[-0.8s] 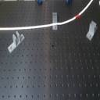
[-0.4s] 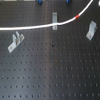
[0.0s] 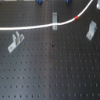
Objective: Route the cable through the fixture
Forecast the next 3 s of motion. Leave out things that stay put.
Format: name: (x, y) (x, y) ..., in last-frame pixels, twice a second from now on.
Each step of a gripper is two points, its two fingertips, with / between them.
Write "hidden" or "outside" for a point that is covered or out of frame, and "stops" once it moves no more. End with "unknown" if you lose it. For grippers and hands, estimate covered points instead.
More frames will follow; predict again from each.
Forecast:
white cable with red and blue tape: (50, 25) (51, 23) (56, 23) (58, 21) (61, 22) (60, 21) (58, 23)
robot gripper: outside outside outside (90, 8)/(91, 7) (88, 8)/(90, 7) (80, 5)/(82, 4) (75, 7)/(77, 6)

